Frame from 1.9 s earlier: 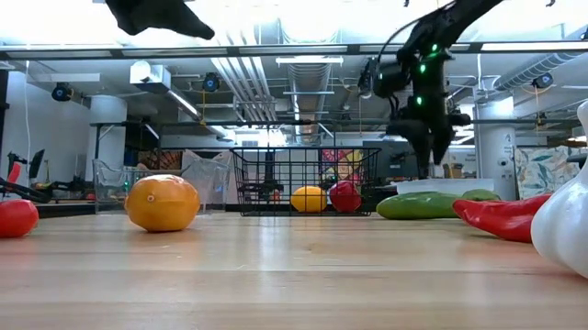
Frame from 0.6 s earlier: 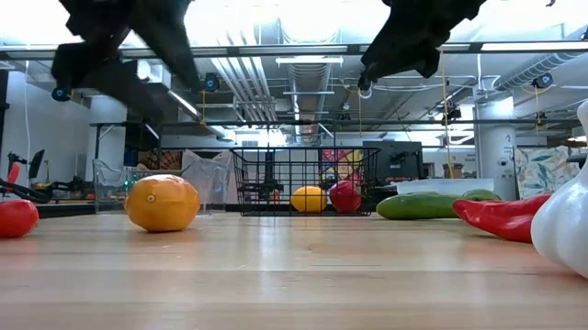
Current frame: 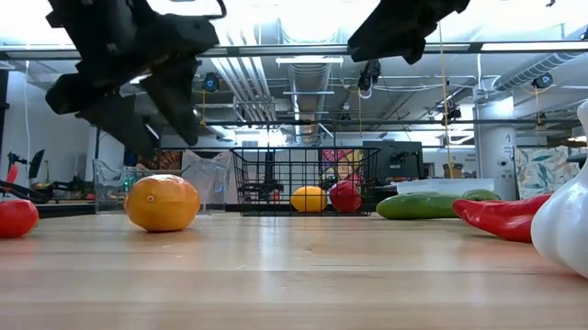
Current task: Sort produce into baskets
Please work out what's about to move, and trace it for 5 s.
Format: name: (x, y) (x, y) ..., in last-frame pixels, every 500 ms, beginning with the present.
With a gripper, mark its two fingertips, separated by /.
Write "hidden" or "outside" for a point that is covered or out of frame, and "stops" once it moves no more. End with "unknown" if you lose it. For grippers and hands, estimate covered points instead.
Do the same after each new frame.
orange: (163, 203) (163, 203) (163, 203) (163, 203) (162, 203) (165, 197) (172, 167) (178, 116) (185, 114) (191, 147) (195, 164)
robot's left gripper: (153, 157)/(190, 144) (148, 160)/(187, 148) (132, 166)/(178, 156) (139, 180)/(187, 172) (140, 198)/(189, 195) (144, 204)/(184, 203) (167, 149)/(198, 145) (174, 76)/(193, 82) (193, 115)/(206, 117) (182, 151)/(187, 153) (197, 160)/(196, 164)
robot's right gripper: (349, 48)/(352, 59) (347, 47)/(350, 58) (347, 47)/(350, 58) (348, 48)/(350, 59) (348, 49)/(350, 60) (348, 49)/(350, 60) (348, 49)/(350, 60) (348, 49)/(351, 60) (348, 49)/(351, 61) (354, 59)/(358, 71) (359, 72)/(363, 84)

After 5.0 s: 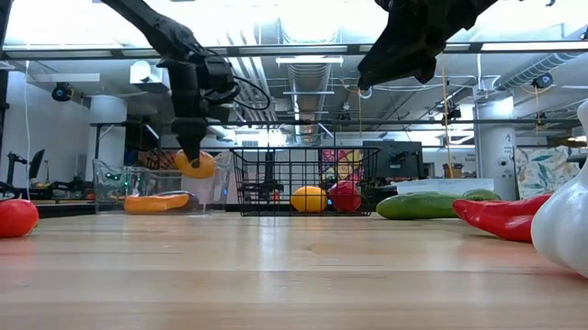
orange: (195, 164) (200, 165) (202, 177) (202, 186) (202, 196) stops
green lime: (480, 204) (480, 204) (480, 204) (480, 204) (480, 204) (480, 204) (480, 204) (480, 204) (480, 204) (480, 204) (467, 192)
robot's left gripper: (197, 160)/(196, 164) (202, 162)/(202, 165) (203, 175)/(203, 179) (202, 178)/(203, 182) (200, 163)/(203, 166) (202, 133)/(216, 126) (218, 82)/(227, 61) (218, 54)/(226, 22) (230, 59)/(240, 26) (232, 65)/(242, 35) (233, 64)/(243, 36)
robot's right gripper: (359, 72)/(363, 84) (360, 72)/(363, 84) (359, 72)/(363, 84) (359, 72)/(363, 84) (359, 72)/(363, 83) (376, 72)/(379, 91) (431, 104)/(440, 123) (497, 153)/(509, 157) (474, 165)/(495, 169) (474, 207)/(496, 204) (478, 212)/(497, 209)

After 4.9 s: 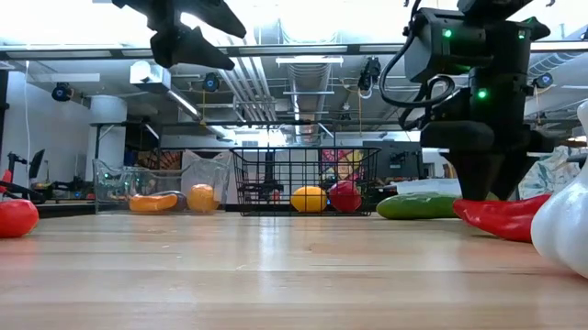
green lime: (481, 204) (414, 144) (329, 94) (337, 138) (339, 160) (344, 199) stops
robot's left gripper: (233, 64)/(243, 36) (233, 65)/(242, 36) (227, 50)/(235, 10) (212, 44)/outside (210, 58)/(222, 10) (209, 63)/(222, 13) (176, 100)/(191, 53) (117, 110)/(128, 71) (51, 126)/(33, 117) (47, 166)/(27, 178) (45, 176)/(23, 193)
robot's right gripper: (478, 215)/(498, 212) (403, 139)/(420, 150) (322, 94)/(335, 102) (335, 140)/(346, 142) (334, 163)/(346, 163) (333, 161)/(345, 161) (324, 121)/(335, 124) (334, 52)/(341, 62) (346, 29)/(350, 44) (351, 35)/(356, 51) (352, 35)/(359, 52)

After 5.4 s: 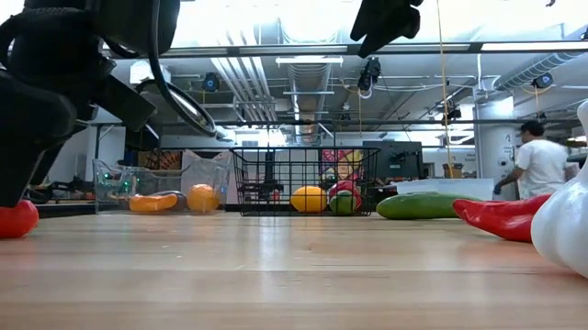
red strawberry: (14, 218) (14, 218) (14, 218) (14, 218) (14, 218) (14, 218) (14, 218) (14, 218) (15, 218) (81, 181) (163, 135)
robot's left gripper: (30, 185)/(3, 205) (39, 192)/(13, 210) (34, 203)/(8, 224) (32, 206)/(6, 227) (36, 209)/(14, 227) (38, 210)/(20, 228) (33, 208)/(13, 228) (29, 213)/(7, 234) (28, 217)/(11, 231) (45, 211)/(30, 221) (175, 134)/(166, 135)
robot's right gripper: (355, 41)/(361, 57) (355, 41)/(361, 57) (355, 41)/(361, 57) (354, 43)/(361, 57) (354, 43)/(361, 57) (354, 43)/(361, 57) (355, 43)/(361, 58) (355, 44)/(361, 59) (355, 44)/(361, 59) (355, 44)/(361, 59) (363, 50)/(369, 63)

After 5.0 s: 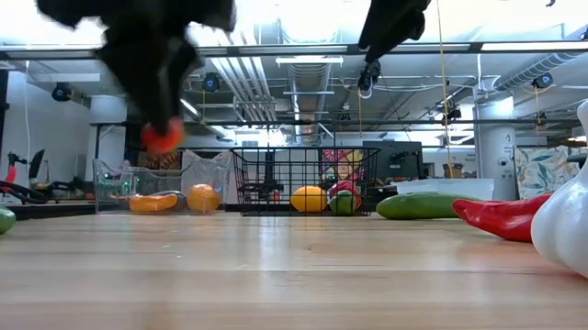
red strawberry: (163, 135) (263, 93) (266, 121) (268, 120) (267, 168) (267, 206) stops
robot's left gripper: (175, 134)/(166, 135) (266, 92)/(264, 93) (266, 120)/(269, 120) (269, 117)/(273, 118) (269, 117)/(274, 119) (273, 117)/(279, 117) (261, 88)/(264, 89) (203, 62)/(192, 58) (180, 39)/(175, 20) (183, 50)/(180, 32) (193, 46)/(193, 25)
robot's right gripper: (363, 50)/(369, 63) (403, 70)/(405, 78) (402, 70)/(405, 78) (401, 70)/(404, 78) (402, 70)/(404, 78) (404, 74)/(406, 82) (468, 117)/(470, 122) (511, 99)/(516, 111) (491, 142)/(503, 150) (504, 196)/(516, 195) (484, 227)/(495, 226)

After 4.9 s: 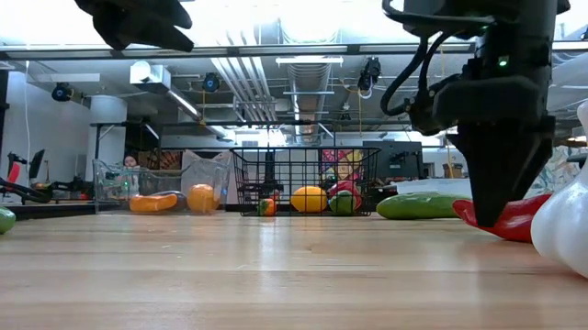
red chili pepper: (527, 218) (502, 197) (368, 92) (269, 21) (243, 11) (241, 11) (232, 24) (203, 69) (176, 122) (169, 154) (168, 159)
robot's left gripper: (191, 46)/(190, 26) (199, 52)/(204, 34) (209, 47)/(210, 19) (206, 26)/outside (241, 17)/outside (243, 8)/outside (237, 19)/(238, 8) (199, 86)/(204, 83) (169, 128)/(172, 130) (161, 155)/(161, 158) (160, 158)/(159, 163)
robot's right gripper: (488, 226)/(500, 226) (449, 205)/(452, 206) (311, 80)/(313, 88) outside outside outside outside outside/(306, 10) outside/(305, 23) stops

